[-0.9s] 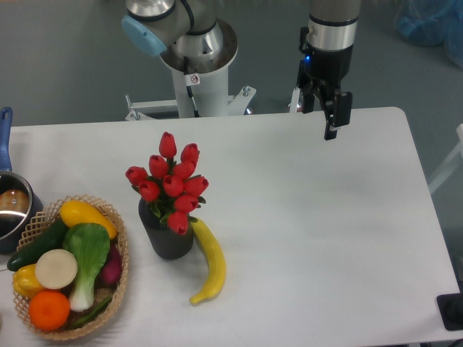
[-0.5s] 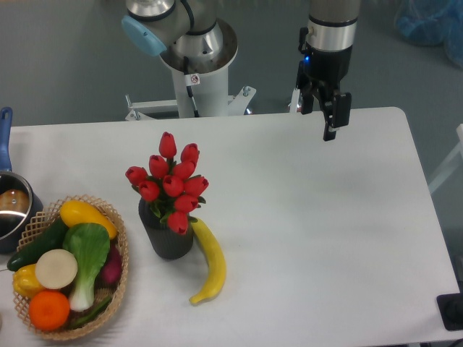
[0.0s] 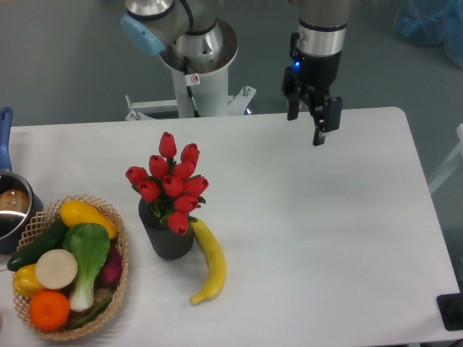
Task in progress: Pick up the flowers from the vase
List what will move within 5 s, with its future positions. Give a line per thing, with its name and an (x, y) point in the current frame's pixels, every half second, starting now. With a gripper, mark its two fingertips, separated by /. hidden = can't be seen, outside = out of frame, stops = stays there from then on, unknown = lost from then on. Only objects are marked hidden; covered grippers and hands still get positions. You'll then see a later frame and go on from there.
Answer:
red tulip bouquet: (169, 186) (169, 186) (169, 186) (169, 186) (169, 186) (169, 186) (169, 186) (169, 186) (165, 185) (161, 188) (158, 192)
gripper: (316, 143)/(292, 120) (296, 159)/(264, 140) (260, 172)/(229, 150) (230, 189)/(199, 161) (211, 201)/(182, 171) (197, 205)/(170, 172) (188, 207)/(162, 175) (180, 215)/(156, 182) (175, 218)/(152, 184) (170, 213)/(154, 191) (167, 210)/(156, 195)

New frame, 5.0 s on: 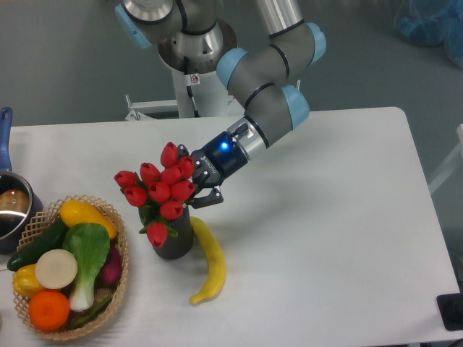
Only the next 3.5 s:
red tulip bouquet: (158, 192) (160, 185) (163, 172) (166, 154) (169, 134) (175, 117) (204, 106) (232, 128)
gripper: (167, 210)/(156, 195) (165, 207)/(154, 192) (165, 195)/(153, 180) (173, 180)/(160, 164) (178, 160)/(162, 144) (179, 144)/(162, 128) (209, 135)/(189, 118) (237, 159)/(217, 143)

